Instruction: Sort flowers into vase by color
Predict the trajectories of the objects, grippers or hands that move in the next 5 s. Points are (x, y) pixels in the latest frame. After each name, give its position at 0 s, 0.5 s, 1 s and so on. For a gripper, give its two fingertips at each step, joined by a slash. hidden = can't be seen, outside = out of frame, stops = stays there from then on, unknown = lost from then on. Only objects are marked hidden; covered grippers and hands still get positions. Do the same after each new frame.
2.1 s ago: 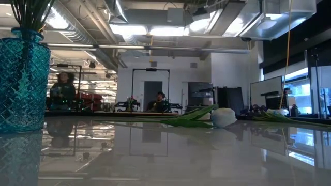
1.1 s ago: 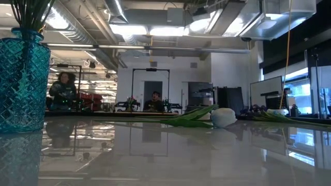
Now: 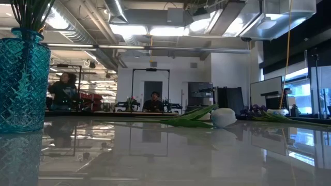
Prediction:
blue textured glass vase: (22, 83) (22, 83) (22, 83) (22, 83) (20, 83) (23, 84) (27, 85) (17, 82) stops
bunch of purple flowers with green stems: (30, 18) (30, 18) (30, 18) (30, 18) (30, 18) (35, 19) (40, 21) (27, 17) (23, 17) stops

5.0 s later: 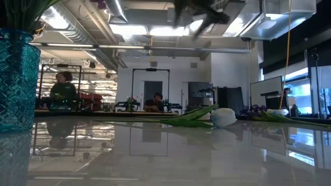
purple iris: (270, 115) (270, 115) (270, 115) (261, 114) (250, 113) (242, 113) (242, 116) (214, 88) (173, 41) (155, 4) hidden
right gripper: (174, 29)/(193, 40) (230, 81)/(244, 81) (261, 109)/(272, 106) (257, 114)/(264, 113) (246, 116)/(248, 115) (237, 115)/(246, 114) (235, 119)/(248, 118) (222, 91)/(231, 90) (204, 52)/(207, 51) outside outside

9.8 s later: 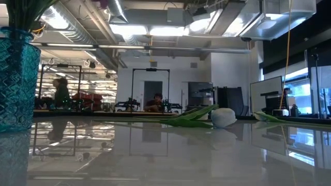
blue textured glass vase: (14, 82) (1, 76) (0, 75) (2, 76) (10, 79) (19, 81) (25, 82) (30, 82) (37, 82) (44, 82) (56, 84)
bunch of purple flowers with green stems: (22, 17) (1, 8) hidden (1, 8) (14, 11) (26, 14) (36, 15) (42, 14) (48, 15) (55, 15) (66, 17)

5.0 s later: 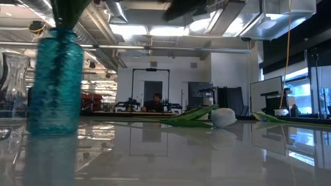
blue textured glass vase: (56, 84) (40, 81) (38, 81) (35, 81) (32, 81) (31, 81) (26, 81) (22, 81) stops
bunch of purple flowers with green stems: (66, 17) (56, 13) (51, 13) (47, 13) (43, 13) (42, 13) (36, 13) (32, 13) (32, 13) (32, 13) (29, 13)
right gripper: (155, 1)/(163, 19) (122, 0)/(131, 17) (145, 0)/(156, 5) (96, 22)/(120, 29) (47, 44)/(85, 53) (24, 52)/(67, 63) (21, 52)/(65, 64) (20, 52)/(65, 64) (20, 53)/(64, 64) (19, 55)/(63, 66) (20, 57)/(63, 67)

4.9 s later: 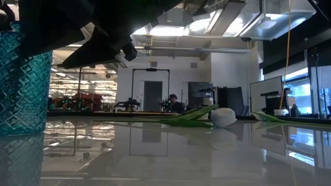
blue textured glass vase: (21, 81) (14, 80) (12, 79) (9, 79) stops
white tulip with green leaves: (195, 118) (195, 118) (195, 118) (195, 118) (195, 118) (195, 118) (195, 118) (195, 118) (195, 119) (191, 101) (162, 26)
bunch of purple flowers with green stems: (31, 13) (23, 12) (20, 12) (17, 12) stops
left gripper: outside outside outside outside outside outside outside (38, 39)/(52, 35) (39, 54)/(45, 46) (49, 38)/(54, 27) outside
right gripper: (18, 56)/(62, 67) (26, 60)/(67, 70) (27, 64)/(66, 73) (51, 38)/(82, 52) (62, 4)/(89, 20) outside outside (188, 75)/(192, 71) (191, 123)/(193, 120) (187, 105)/(189, 104) (155, 27)/(158, 26)

